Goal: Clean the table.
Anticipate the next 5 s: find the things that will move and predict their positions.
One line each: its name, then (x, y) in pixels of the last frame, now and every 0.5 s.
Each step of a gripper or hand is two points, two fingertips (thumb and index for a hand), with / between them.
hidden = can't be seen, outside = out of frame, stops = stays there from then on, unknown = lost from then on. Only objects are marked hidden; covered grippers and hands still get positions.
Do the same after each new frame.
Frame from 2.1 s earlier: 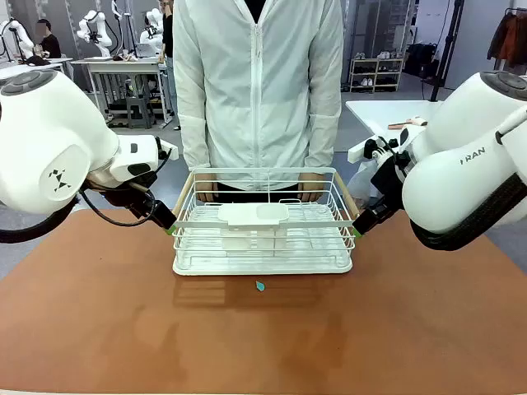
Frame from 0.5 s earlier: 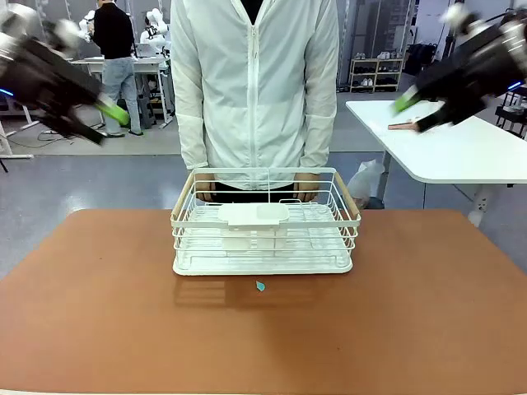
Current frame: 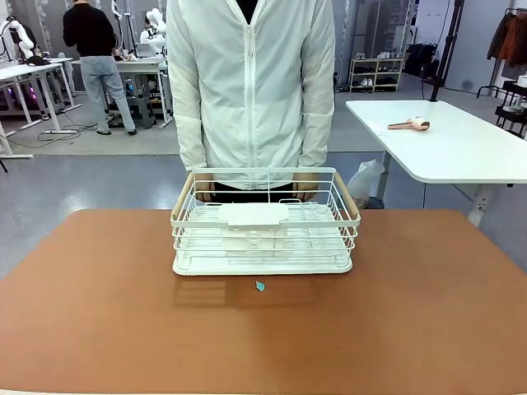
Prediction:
pink-handled lint roller: (412, 124) (412, 124) (412, 124) (412, 124) (412, 124) (412, 124) (409, 105) (359, 115) (284, 114) (288, 114) (314, 125)
hand on the left: (215, 196)/(210, 203) (217, 198)/(212, 206) (226, 201)/(220, 209) (278, 195)/(272, 203) (326, 177)/(319, 185) (302, 181)/(295, 188) (304, 172)/(298, 179) (308, 140)/(305, 145) (276, 114)/(275, 123) (267, 113)/(269, 122) (267, 133)/(270, 142)
hand on the right: (293, 195)/(299, 202) (292, 183)/(296, 190) (304, 165)/(307, 172) (352, 140)/(358, 144) (389, 117)/(398, 116) (405, 123)/(407, 127) (402, 106)/(402, 113) (350, 111)/(356, 118) (292, 105)/(289, 118) (304, 102)/(297, 113) (315, 121)/(309, 133)

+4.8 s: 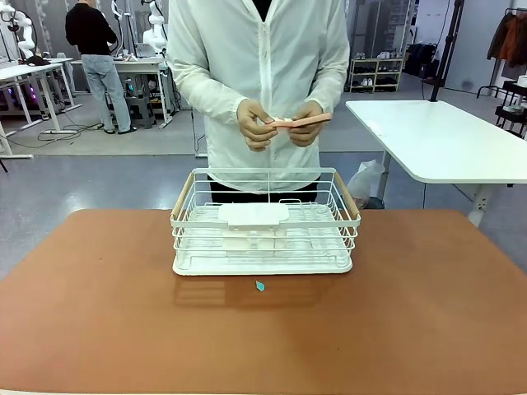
pink-handled lint roller: (294, 122) (345, 131) (396, 140) (417, 144) (420, 146) (417, 149) (416, 151) (421, 152) stops
hand on the left: (273, 121)/(276, 130) (260, 151)/(260, 160) (246, 181)/(245, 189) (241, 193)/(238, 200) (239, 192)/(236, 200) (235, 192)/(232, 200) stops
hand on the right: (295, 118)/(290, 130) (345, 125)/(338, 139) (394, 132)/(387, 147) (416, 134)/(407, 151) (419, 135)/(409, 152) (417, 139)/(406, 156) (416, 140)/(406, 158) (421, 142)/(411, 158) (426, 143)/(416, 160) stops
robot's right gripper: outside outside outside outside outside (525, 151)/(509, 100) (481, 153)/(465, 103) (463, 161)/(449, 114) (461, 166)/(448, 119) (457, 165)/(446, 121) (448, 152)/(443, 131)

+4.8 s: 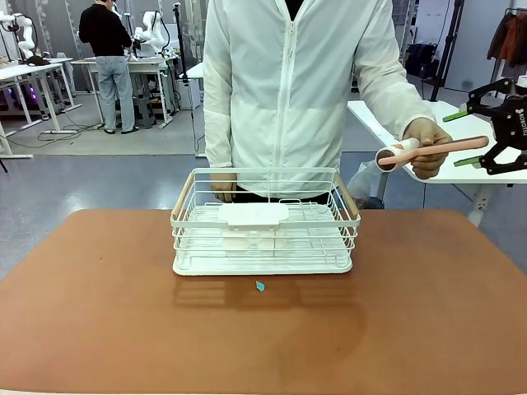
white wire dish rack: (265, 224) (265, 224) (265, 224) (265, 224) (265, 224) (265, 223) (265, 223) (266, 220) (271, 202) (264, 166) (248, 154)
hand on the left: (236, 194)/(231, 202) (234, 194)/(230, 202) (233, 194)/(229, 202) (232, 195)/(227, 203) (226, 197)/(221, 205) (214, 198)/(209, 206) (200, 199)/(192, 209) (192, 197)/(181, 209) (204, 178)/(187, 190) (202, 152)/(189, 160) (191, 146)/(181, 156)
hand on the right: (423, 143)/(413, 160) (419, 146)/(416, 168) (416, 148)/(418, 177) (374, 176)/(382, 192) (341, 194)/(346, 202) (337, 197)/(343, 206) (338, 201)/(348, 210) (338, 203)/(353, 212) (335, 188)/(353, 200) (332, 159)/(345, 173) (318, 151)/(327, 174)
robot's right gripper: (451, 157)/(444, 127) (445, 146)/(444, 138) stops

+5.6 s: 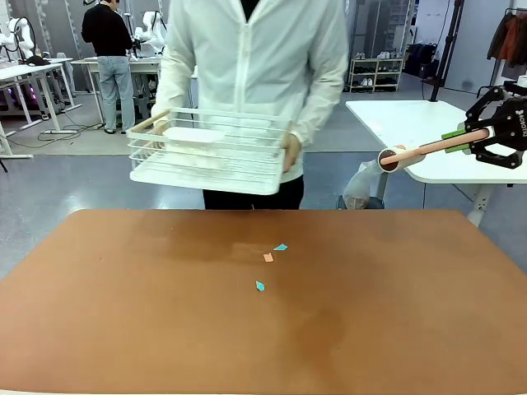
white wire dish rack: (210, 152) (185, 146) (194, 146) (214, 144) (230, 143) (232, 144) (233, 145) stops
pink-handled lint roller: (425, 151) (425, 151) (431, 135) (397, 186) (369, 228) (367, 232) (352, 246) (337, 253) (333, 250) (332, 250) (315, 249)
hand on the left: (162, 142)/(151, 153) (143, 140)/(133, 151) (153, 137)/(143, 148) (170, 137)/(160, 148) (184, 137)/(174, 148) stops
hand on the right: (282, 146)/(283, 171) (252, 140)/(255, 162) (259, 137)/(263, 159) (277, 135)/(281, 158) (293, 134)/(297, 157) (296, 136)/(300, 158) stops
robot's right gripper: (447, 148)/(444, 138) (447, 148)/(444, 138) (453, 124)/(447, 114) (396, 173)/(390, 167) (391, 210)/(385, 203) (391, 218)/(385, 212) (367, 244)/(361, 239) (354, 243)/(348, 239) (352, 239)/(346, 234) (350, 241)/(345, 236) (338, 240)/(332, 236)

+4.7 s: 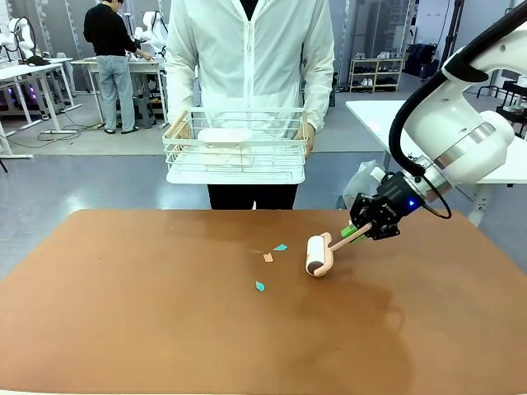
pink-handled lint roller: (331, 250) (305, 249) (279, 249) (260, 248) (260, 245) (306, 234) (351, 223) (391, 237) (387, 255) (377, 262) (362, 274)
blue triangular paper scrap: (281, 248) (281, 248) hidden hidden (248, 228) (289, 217) (331, 207) (370, 221) (367, 238) (357, 244) (344, 257)
orange paper scrap: (268, 258) (268, 258) hidden hidden (252, 242) (297, 231) (342, 221) (382, 236) (378, 253) (367, 259) (355, 270)
robot's right gripper: (349, 241)/(344, 236) (322, 239)/(316, 235) (298, 239)/(292, 235) (275, 241)/(269, 237) (269, 240)/(263, 236) (290, 227)/(283, 223) (367, 204)/(360, 199) (417, 223)/(409, 218) (409, 243)/(402, 238) (399, 248)/(393, 243) (387, 263)/(381, 258)

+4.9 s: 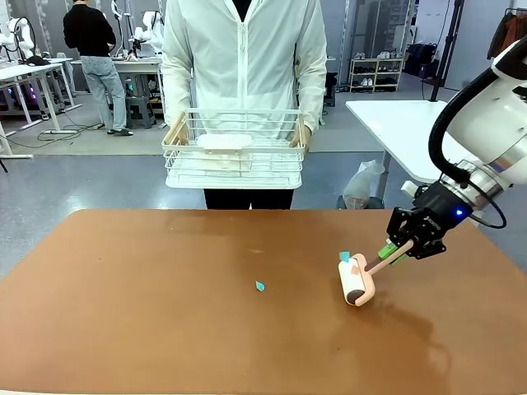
white wire dish rack: (234, 150) (235, 151) (236, 151) (240, 152) (244, 153) (246, 153) (251, 152) (261, 151) (271, 152) (272, 155) (266, 158)
pink-handled lint roller: (368, 274) (336, 275) (271, 274) (248, 271) (237, 270) (327, 247) (413, 238) (461, 245) stops
blue teardrop-shaped paper scrap: (260, 286) (260, 286) hidden hidden (223, 267) (316, 248) (404, 242) (451, 250) stops
blue triangular paper scrap: (344, 257) hidden hidden hidden (232, 249) (313, 228) (393, 221) (440, 228) stops
orange paper scrap: (355, 270) hidden hidden hidden (232, 267) hidden hidden hidden hidden hidden hidden
hand on the left: (186, 144)/(175, 153) (188, 145)/(176, 154) (189, 146)/(178, 155) (192, 148)/(181, 156) (194, 148)/(184, 156) (196, 147)/(186, 156) (200, 146)/(190, 155) (207, 145)/(196, 154) (214, 145)/(205, 154) (218, 147)/(208, 156) (215, 150)/(205, 159)
hand on the right: (290, 146)/(301, 159) (291, 147)/(302, 160) (292, 149)/(304, 160) (296, 150)/(307, 161) (300, 151)/(310, 162) (302, 151)/(314, 161) (307, 149)/(319, 159) (316, 146)/(328, 156) (325, 145)/(337, 155) (331, 149)/(340, 159) (329, 153)/(336, 163)
robot's right gripper: (391, 262)/(384, 256) (357, 266)/(351, 260) (291, 269)/(285, 263) (257, 267)/(250, 261) (255, 263)/(249, 258) (324, 223)/(316, 219) (456, 219)/(445, 217) (484, 224)/(472, 222) stops

